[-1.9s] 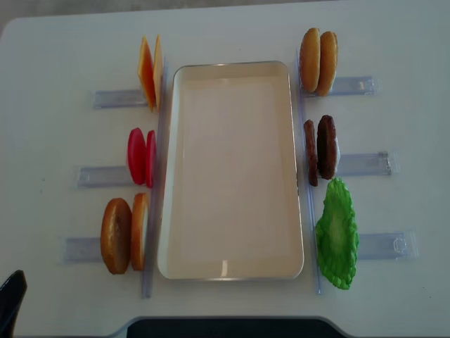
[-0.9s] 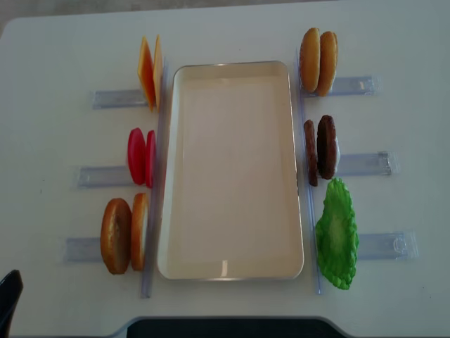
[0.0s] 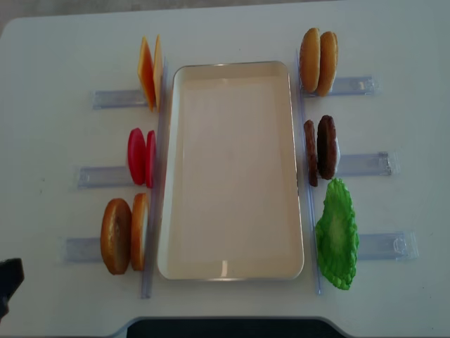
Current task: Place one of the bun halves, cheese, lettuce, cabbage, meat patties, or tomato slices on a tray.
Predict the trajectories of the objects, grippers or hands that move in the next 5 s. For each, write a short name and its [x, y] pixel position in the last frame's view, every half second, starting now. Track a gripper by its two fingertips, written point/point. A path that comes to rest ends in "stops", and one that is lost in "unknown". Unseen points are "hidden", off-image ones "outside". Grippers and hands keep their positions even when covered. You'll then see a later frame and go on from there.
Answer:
robot's left gripper: outside/[21, 256] [13, 236]/[51, 224] [32, 209]/[68, 197] [35, 204]/[70, 192] [78, 208]/[114, 199] [102, 213]/[139, 203] [108, 217]/[144, 208] [125, 220]/[159, 212] [128, 227]/[162, 220] [125, 230]/[159, 224] [130, 232]/[148, 230]

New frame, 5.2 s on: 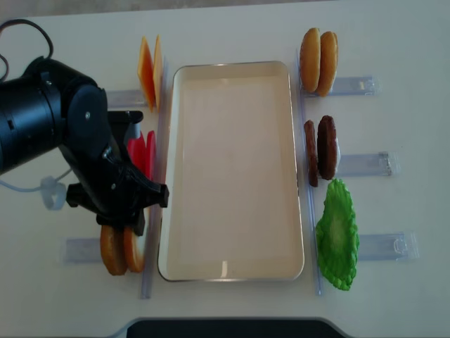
bun half with white cut face: [136, 233] [128, 231] [119, 226] [112, 211] [167, 185] [210, 169] [218, 181] [227, 202] [230, 198] [228, 197] [227, 195]
robot's left gripper: [130, 234]/[141, 233] [125, 235]/[136, 234] [104, 227]/[116, 225] [103, 211]/[114, 208] [205, 165]/[213, 161] [208, 170]/[214, 166] [222, 183]/[228, 179] [226, 205]/[232, 202] [232, 197]/[238, 194] [231, 196]/[238, 194] [226, 195]/[233, 193]

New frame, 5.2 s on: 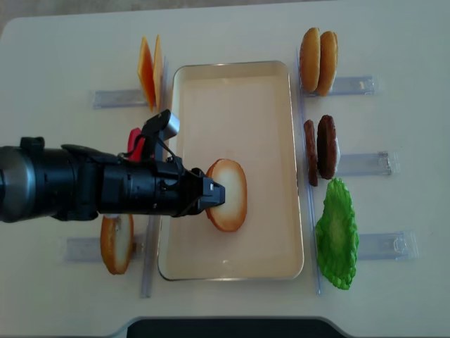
bun half with white cut face: [226, 195] [230, 198] [229, 199] [226, 203] [224, 208] stops
robot's left gripper: [226, 196]/[233, 194] [231, 198]/[238, 196] [223, 202]/[242, 194] [208, 205]/[234, 195] [189, 212]/[218, 203] [169, 205]/[199, 198] [77, 197]/[114, 198] [54, 190]/[93, 190] outside/[22, 180] outside/[15, 190] outside/[16, 248]

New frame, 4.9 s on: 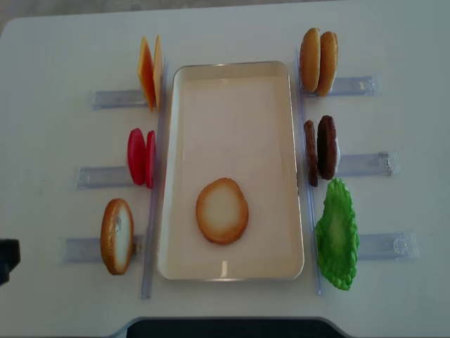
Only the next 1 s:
robot's left gripper: outside/[15, 239] outside/[13, 270] outside/[8, 260]

